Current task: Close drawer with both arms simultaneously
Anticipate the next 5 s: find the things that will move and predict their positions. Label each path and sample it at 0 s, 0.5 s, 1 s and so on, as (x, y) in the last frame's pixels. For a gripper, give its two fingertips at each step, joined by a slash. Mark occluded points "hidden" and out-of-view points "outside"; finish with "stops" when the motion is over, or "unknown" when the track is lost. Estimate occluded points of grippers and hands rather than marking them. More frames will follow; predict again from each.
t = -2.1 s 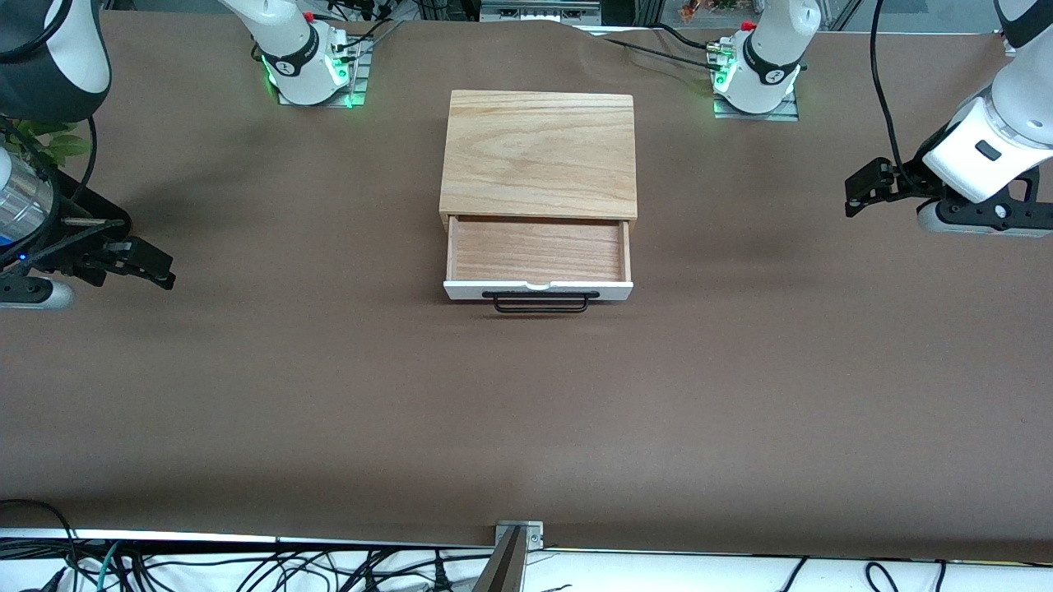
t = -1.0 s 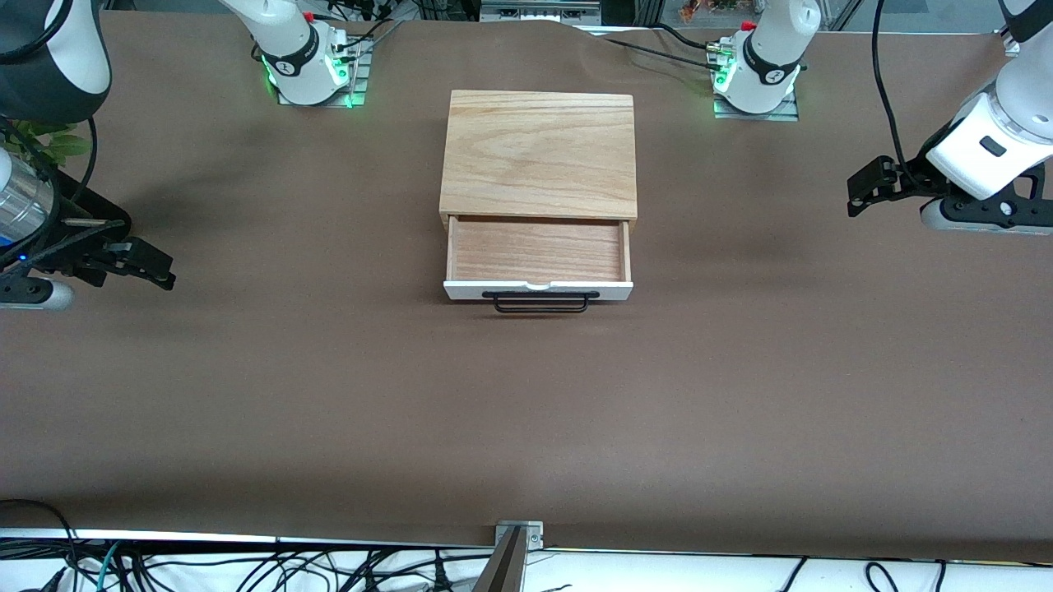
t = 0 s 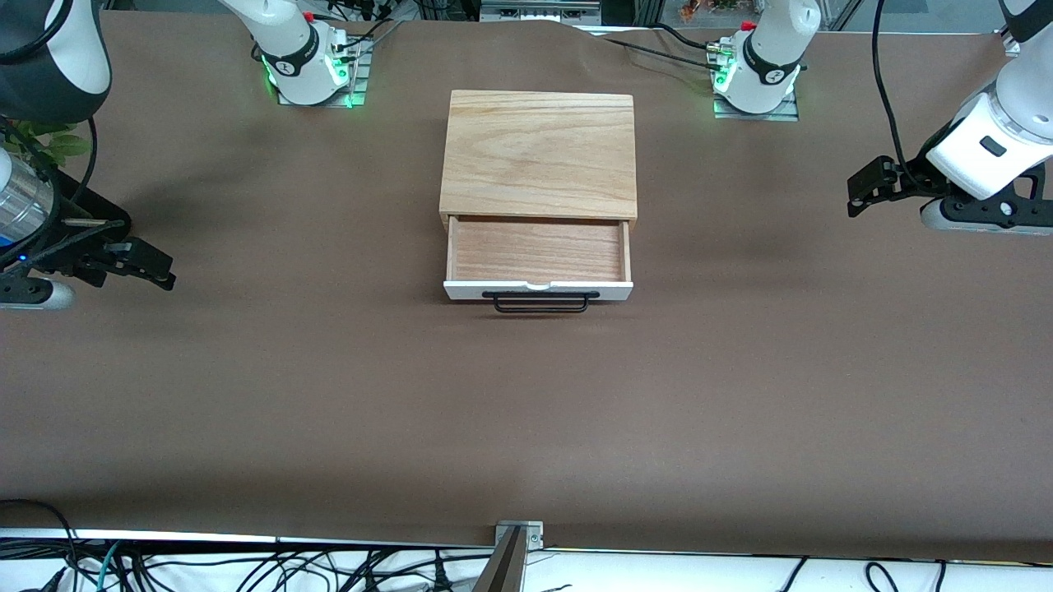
robot's left gripper: (850, 211)/(917, 215) (851, 211)/(917, 215) (851, 211)/(917, 215) (836, 214)/(902, 220) (746, 231)/(801, 243) (648, 275)/(695, 290) (600, 287)/(643, 300) (584, 292)/(625, 304) (575, 300)/(616, 311) (572, 296)/(612, 307) (572, 286)/(612, 298)
robot's right gripper: (107, 282)/(170, 285) (107, 282)/(170, 285) (131, 286)/(193, 287) (248, 330)/(302, 325) (361, 350)/(411, 338) (422, 347)/(468, 334) (445, 330)/(489, 317) (459, 318)/(501, 306) (463, 311)/(505, 300) (467, 307)/(509, 298) (470, 295)/(512, 287)

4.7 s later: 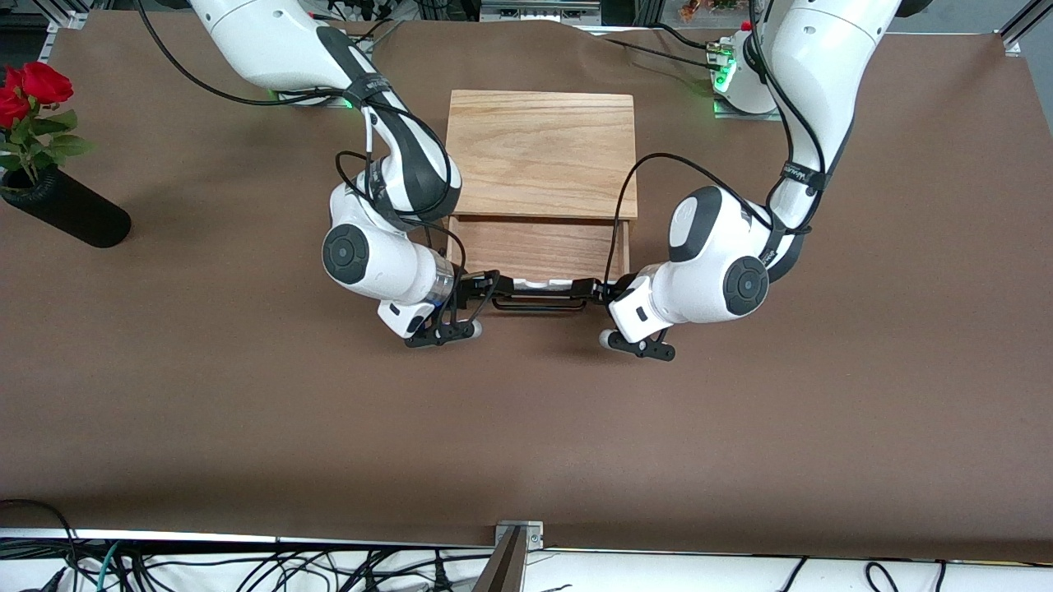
white-fronted wooden drawer: (538, 248) (538, 235) (538, 220) (538, 205) (538, 194) stops
robot's left gripper: (572, 294)/(612, 305) (573, 278)/(613, 290) (576, 263)/(616, 275) (578, 249)/(617, 262) (577, 231)/(616, 245) (577, 228)/(616, 242) (580, 230)/(619, 244) (594, 237)/(634, 251) (650, 272)/(697, 287) (755, 291)/(813, 302) (845, 255)/(918, 261)
robot's right gripper: (467, 304)/(509, 295) (478, 287)/(521, 280) (483, 272)/(525, 264) (484, 259)/(527, 250) (485, 246)/(527, 237) (484, 242)/(526, 232) (485, 241)/(526, 232) (491, 241)/(534, 230) (460, 279)/(505, 270) (358, 325)/(408, 320) (233, 344)/(285, 352)

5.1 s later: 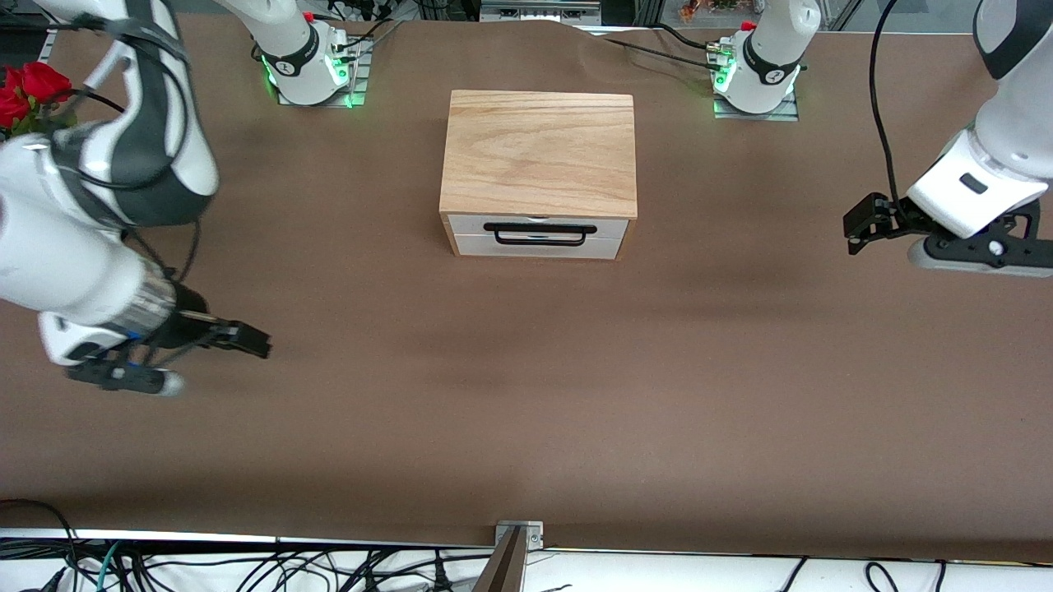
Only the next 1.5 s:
robot's left gripper: (850, 250)/(923, 256) (840, 222)/(907, 227) stops
robot's right gripper: (216, 343)/(269, 352) (82, 295)/(139, 310) (77, 266)/(141, 276) (84, 261)/(149, 270)

